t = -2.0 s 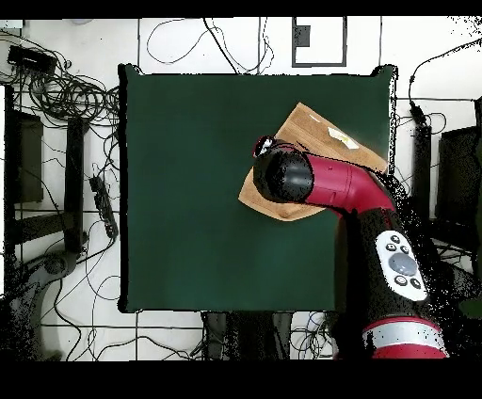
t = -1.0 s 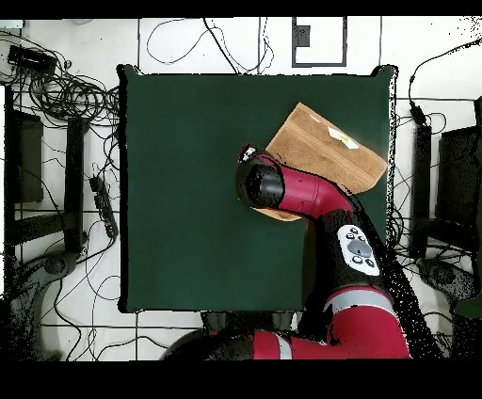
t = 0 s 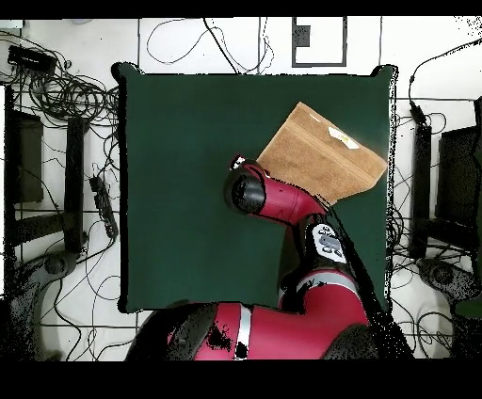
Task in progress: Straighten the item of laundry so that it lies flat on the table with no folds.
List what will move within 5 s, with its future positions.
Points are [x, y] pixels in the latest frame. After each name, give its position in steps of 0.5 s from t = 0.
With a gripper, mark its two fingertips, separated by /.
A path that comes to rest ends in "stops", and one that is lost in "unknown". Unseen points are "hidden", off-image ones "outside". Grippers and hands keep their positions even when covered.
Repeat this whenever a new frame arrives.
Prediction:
gripper: [246, 158]/[257, 166] [248, 159]/[257, 165] [255, 163]/[255, 163] [254, 163]/[254, 163] [214, 173]/[214, 173] [193, 181]/[193, 181] [224, 165]/[233, 178] [270, 167]/[278, 180] [299, 160]/[306, 174] [277, 163]/[285, 175] [268, 169]/[276, 181]

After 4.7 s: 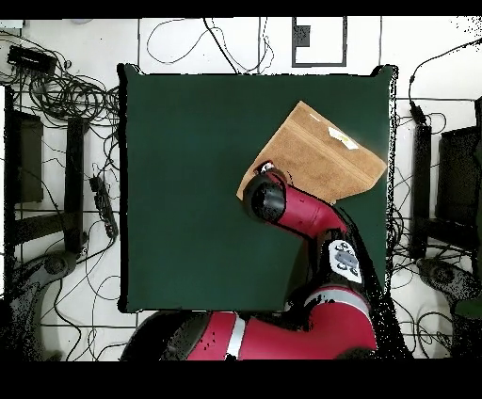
tan towel: [309, 164] [309, 164] [309, 164] [308, 164] [308, 164] [303, 165] [261, 169] [250, 168] [264, 153] [272, 137] [272, 131]
gripper: [272, 167]/[280, 178] [269, 169]/[277, 180] [269, 168]/[277, 180] [274, 172]/[275, 174] [274, 173]/[274, 173] [270, 173]/[270, 173] [224, 178]/[224, 178] [212, 176]/[212, 176] [237, 147]/[237, 147] [247, 120]/[247, 120] [241, 109]/[249, 115]

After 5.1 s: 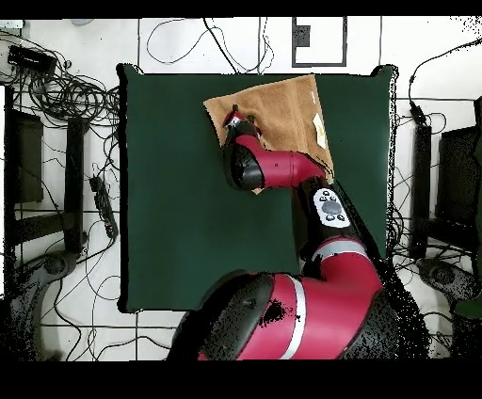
gripper: [239, 107]/[248, 114] [237, 106]/[248, 114] [249, 120]/[259, 129] [276, 143]/[286, 154] [279, 133]/[290, 145] [253, 128]/[264, 140] [241, 131]/[252, 143] [247, 151]/[258, 163] [256, 166]/[266, 178] [258, 168]/[267, 179] [255, 175]/[264, 185]

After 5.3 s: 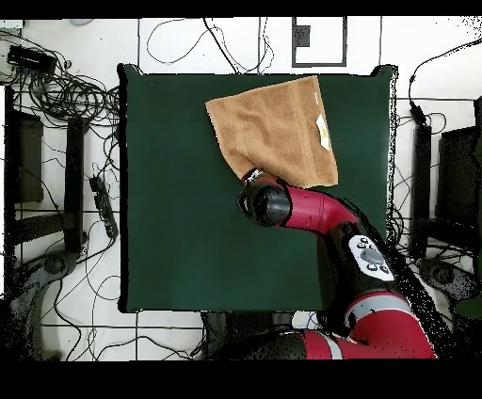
tan towel: [275, 133] [275, 133] [275, 133] [275, 134] [275, 134] [273, 137] [263, 153] [274, 166] [285, 172] stops
gripper: [255, 175]/[264, 186] [253, 178]/[261, 189] [253, 178]/[261, 189] [259, 183]/[259, 183] [259, 184]/[259, 184] [253, 187]/[253, 187] [235, 196]/[235, 196] [287, 215]/[287, 215] [321, 242]/[329, 254] [289, 261]/[298, 271] [293, 259]/[302, 269]

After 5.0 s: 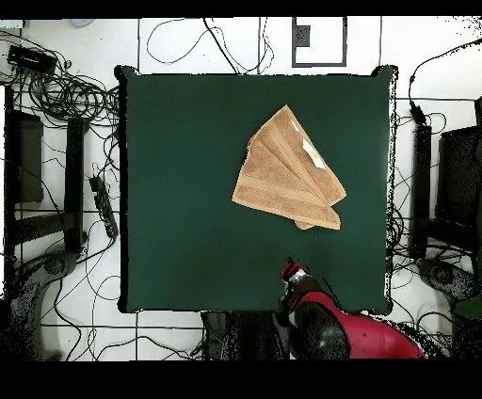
gripper: [296, 258]/[305, 269] [356, 268]/[362, 280] [357, 263]/[365, 273] [343, 243]/[351, 252] [339, 227]/[348, 236] [344, 214]/[352, 223] [344, 203]/[353, 212] [324, 199]/[335, 207] [314, 198]/[324, 206] stops

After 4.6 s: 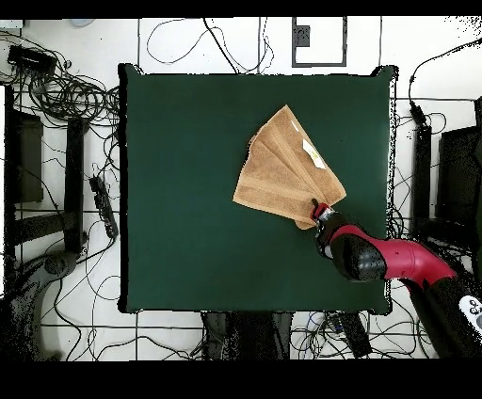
gripper: [315, 201]/[324, 209] [315, 201]/[323, 209] [314, 201]/[324, 209] [318, 199]/[328, 206] [336, 194]/[346, 202] [344, 194]/[354, 203] [342, 198]/[353, 206] [338, 200]/[349, 209] [331, 209]/[340, 217] [324, 210]/[333, 218] [323, 210]/[323, 210]

